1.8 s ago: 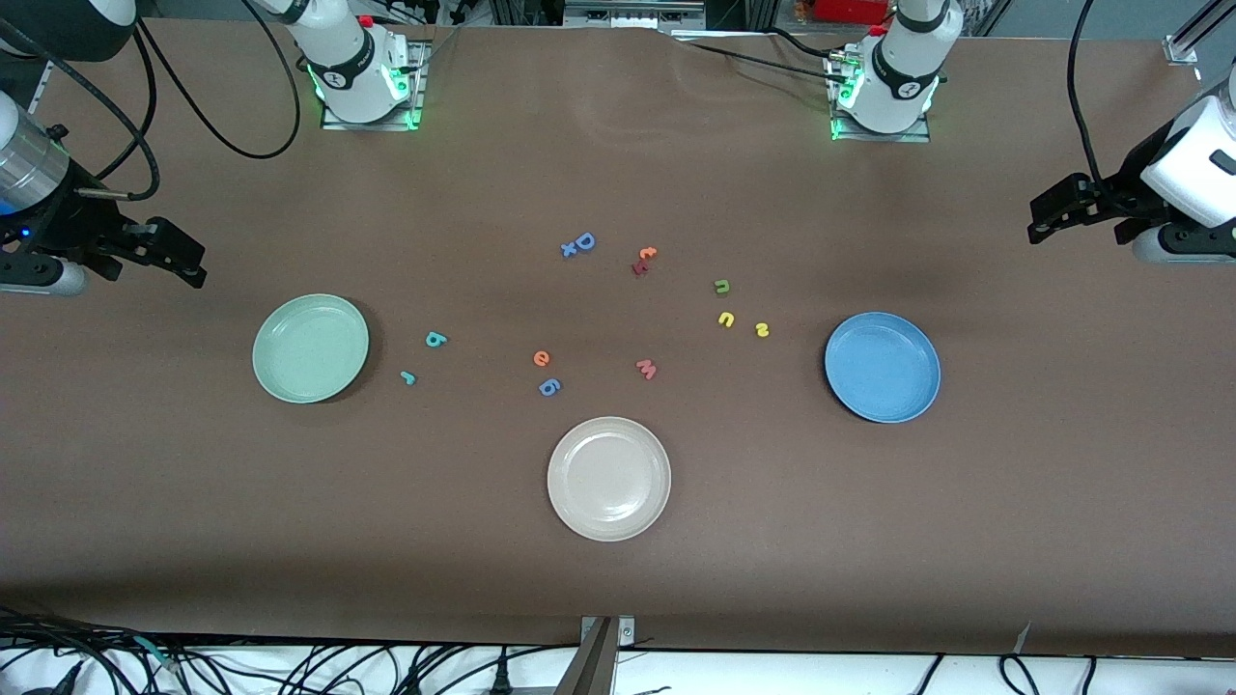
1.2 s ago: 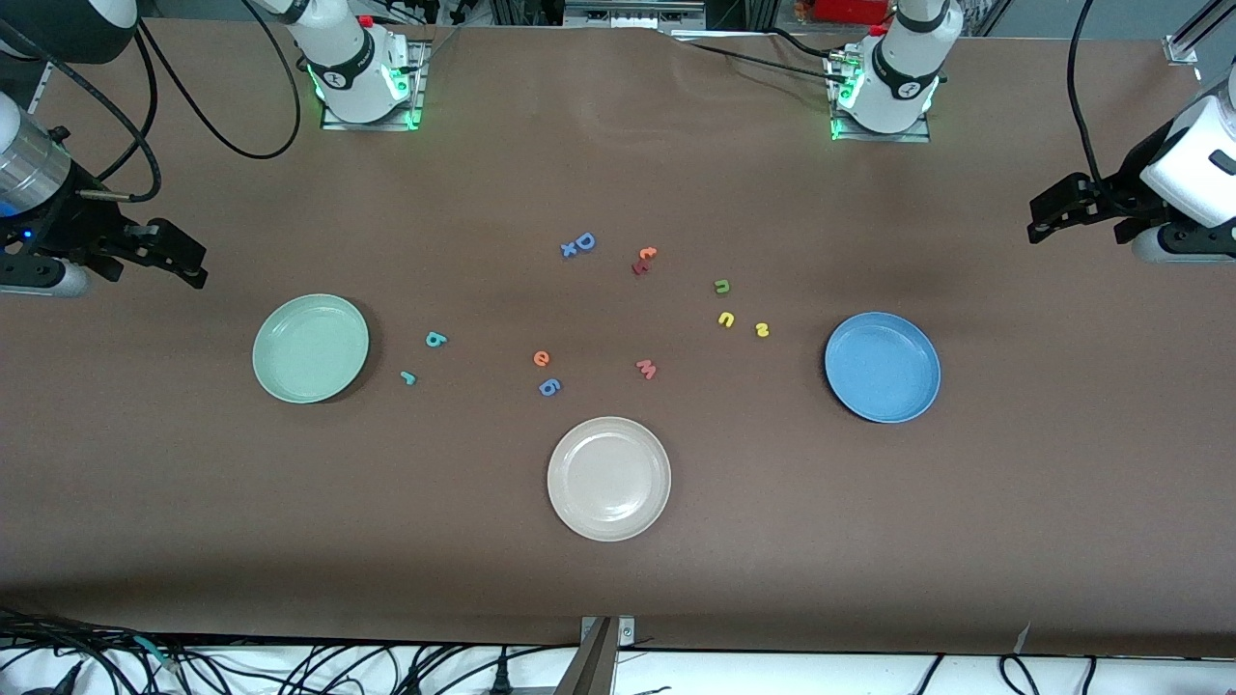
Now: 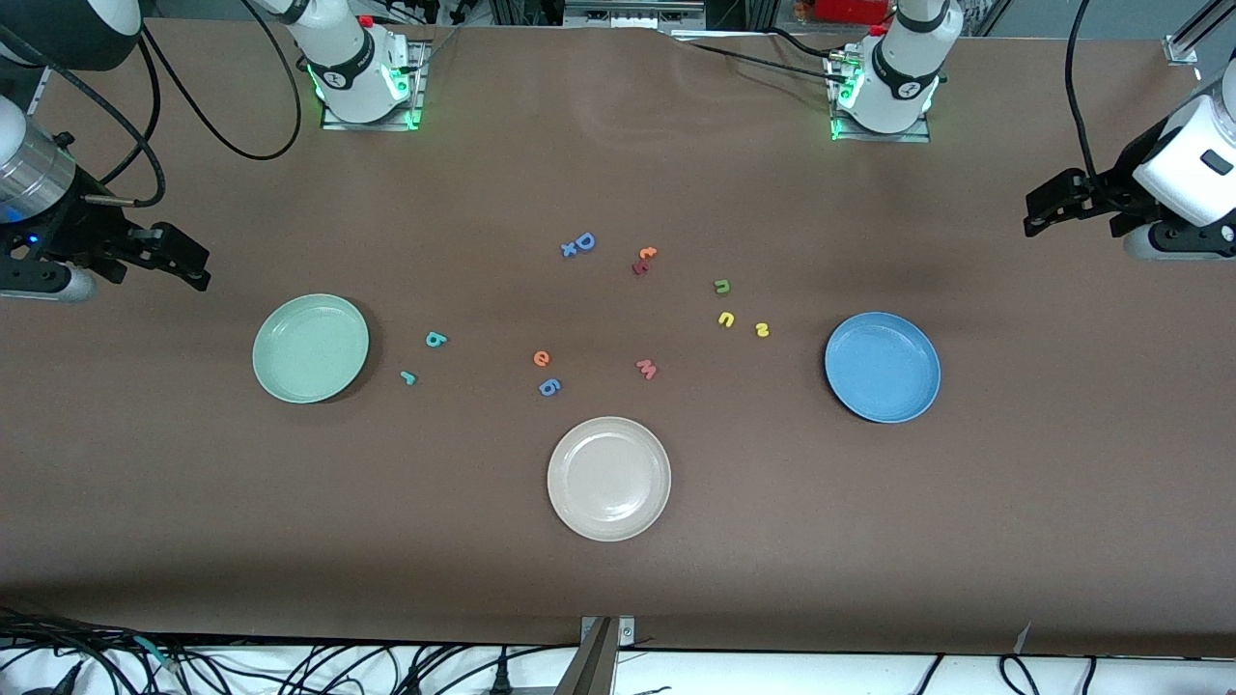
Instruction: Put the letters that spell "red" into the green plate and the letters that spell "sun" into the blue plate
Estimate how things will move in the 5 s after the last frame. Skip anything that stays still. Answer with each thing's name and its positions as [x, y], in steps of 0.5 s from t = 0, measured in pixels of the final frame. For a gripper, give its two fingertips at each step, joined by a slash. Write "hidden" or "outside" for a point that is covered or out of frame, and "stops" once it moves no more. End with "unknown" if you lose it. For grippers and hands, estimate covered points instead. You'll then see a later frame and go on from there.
robot's left gripper: [1029, 228]/[1109, 228] [1023, 232]/[1101, 233] [990, 238]/[1064, 241] [885, 279]/[950, 290] [792, 326]/[847, 331] [763, 329]/[813, 330] [738, 325]/[785, 325] [744, 326]/[779, 325] [755, 327]/[768, 327] [755, 328]/[767, 328] [802, 336]/[815, 337]
robot's right gripper: [127, 278]/[203, 284] [134, 275]/[208, 283] [162, 289]/[237, 286] [203, 325]/[267, 289] [264, 348]/[316, 309] [314, 366]/[359, 329] [362, 379]/[401, 343] [377, 379]/[406, 354] [382, 379]/[411, 358] [392, 387]/[418, 367] [394, 386]/[419, 368]

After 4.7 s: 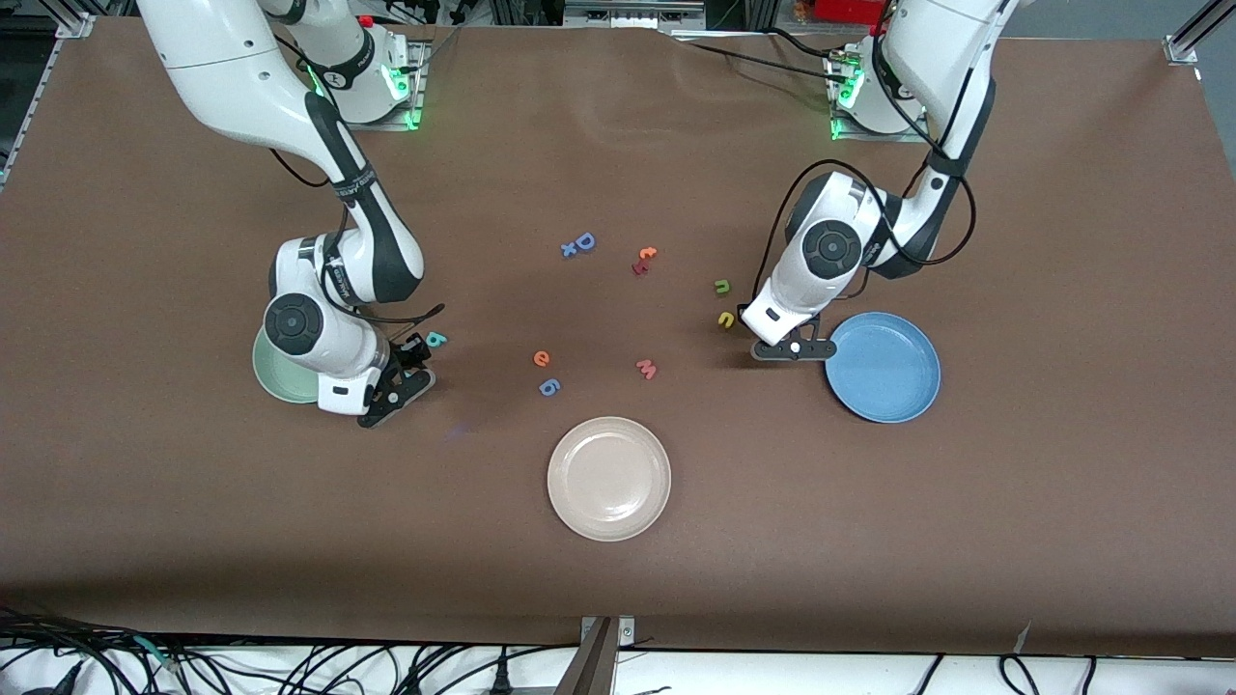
robot's left gripper: [761, 328]/[772, 328] [821, 342]/[834, 344] [858, 360]/[871, 362] [851, 365]/[869, 368] [809, 362]/[860, 371] [722, 324]/[772, 334] [699, 316]/[744, 327] [712, 321]/[732, 327] [715, 321]/[728, 324] [759, 333]/[773, 338] [852, 363]/[866, 370]
robot's right gripper: [394, 386]/[421, 367] [393, 387]/[418, 369] [399, 386]/[410, 378] [400, 385]/[408, 380] [369, 387]/[378, 381] [290, 375]/[299, 371] [271, 362]/[280, 359] [270, 364]/[294, 358] [286, 364]/[329, 354] [354, 355]/[394, 341] [384, 365]/[416, 341]

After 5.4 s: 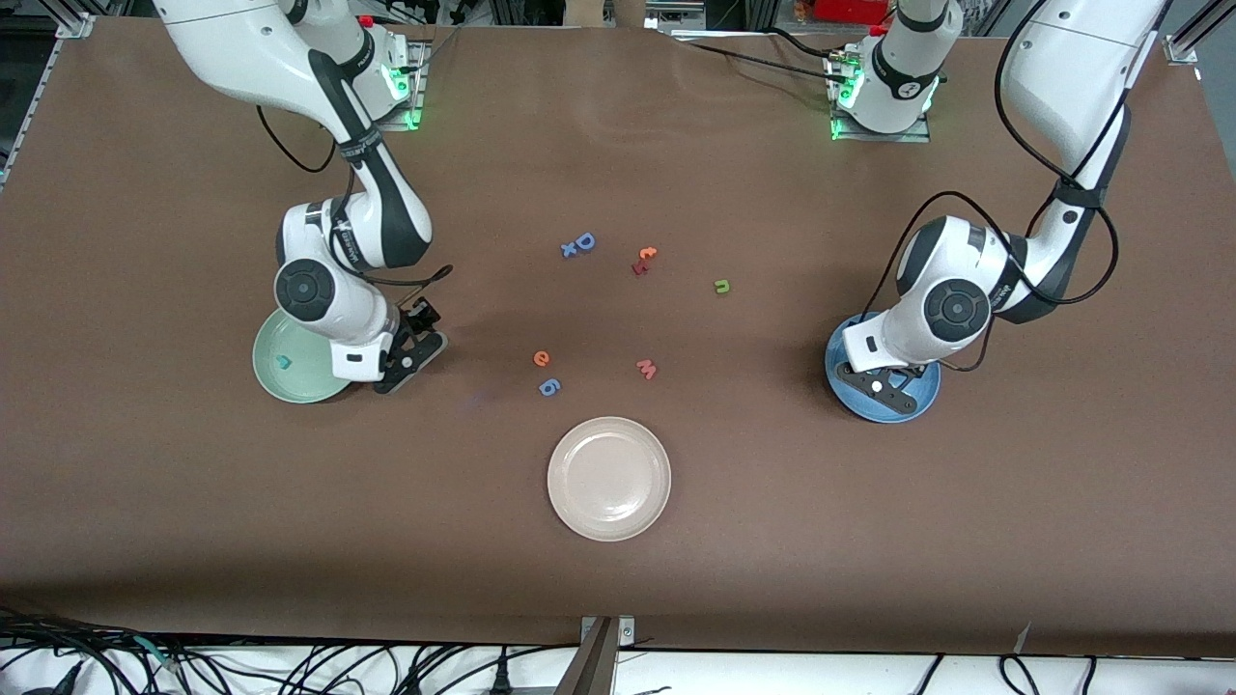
robot's left gripper: [862, 355]/[876, 363] [853, 342]/[888, 361] [781, 314]/[830, 330] [717, 292]/[768, 295] [689, 280]/[737, 281] [694, 278]/[737, 279] [704, 284]/[727, 284] [713, 286]/[726, 286] [758, 302]/[773, 301] [850, 344]/[866, 346] [900, 371]/[916, 374]
robot's right gripper: [399, 357]/[429, 331] [413, 353]/[441, 326] [417, 351]/[445, 324] [418, 352]/[444, 326] [422, 351]/[441, 332] [423, 350]/[441, 333] [425, 348]/[436, 338] [384, 359]/[396, 350] [303, 365]/[317, 357] [293, 358]/[312, 348] [302, 361]/[348, 344]

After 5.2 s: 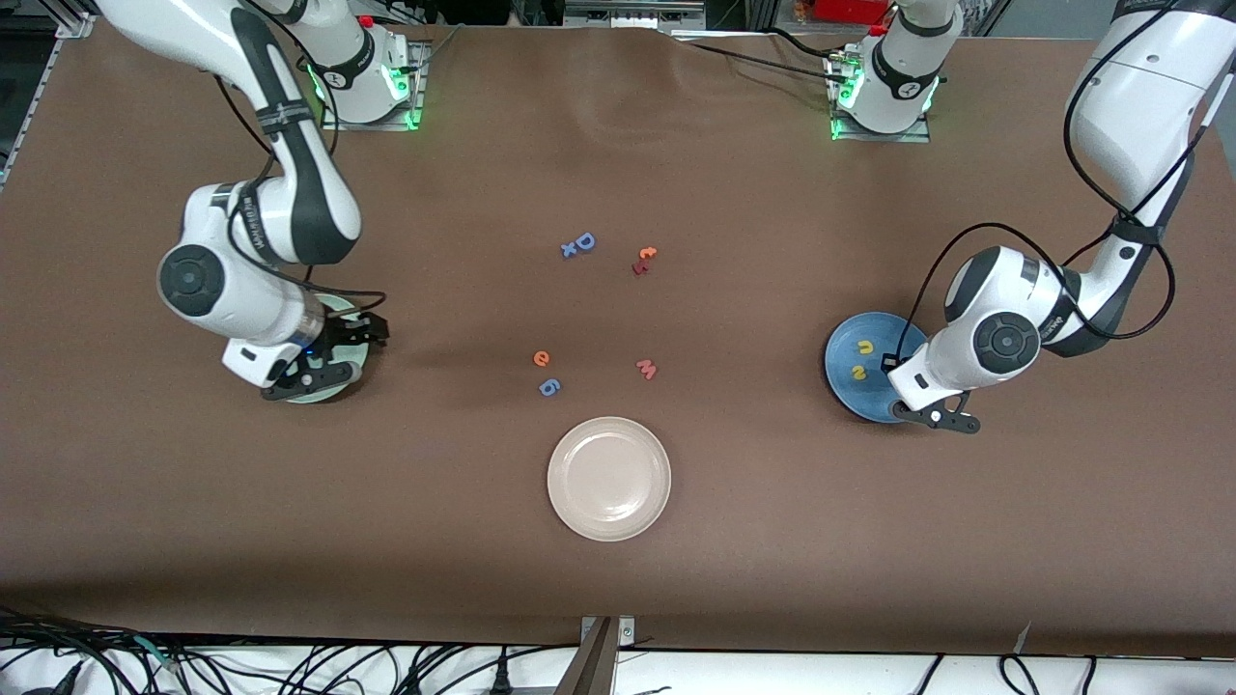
robot's left gripper: [898, 374]/[915, 378] [882, 374]/[932, 385] [906, 355]/[968, 364] [956, 341]/[1032, 348] [996, 306]/[1077, 316] [1000, 276]/[1079, 288] [1000, 260]/[1080, 272] [986, 257]/[1063, 270] stops
robot's right gripper: [334, 354]/[382, 342] [428, 326]/[477, 324] [482, 338]/[529, 341] [508, 345]/[551, 358] [512, 346]/[552, 361] [513, 348]/[551, 362] [516, 348]/[551, 362] [526, 355]/[543, 362] [523, 358]/[536, 364] [457, 343]/[473, 348] [353, 341]/[371, 342]

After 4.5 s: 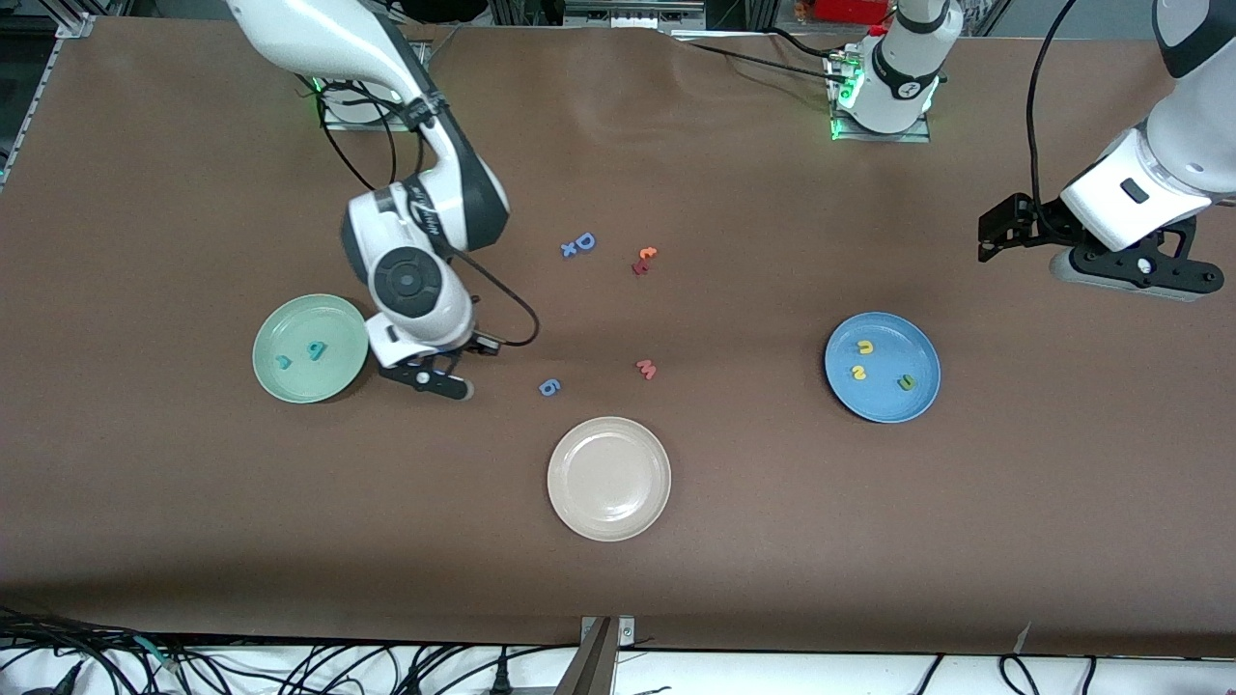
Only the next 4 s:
robot's right gripper: [457, 343]/[473, 348] [354, 341]/[371, 342] [330, 345]/[345, 345] [326, 342]/[347, 340] [291, 348]/[345, 341] [214, 314]/[280, 307] [146, 292]/[220, 286] [101, 281]/[184, 276] [97, 278]/[179, 274]

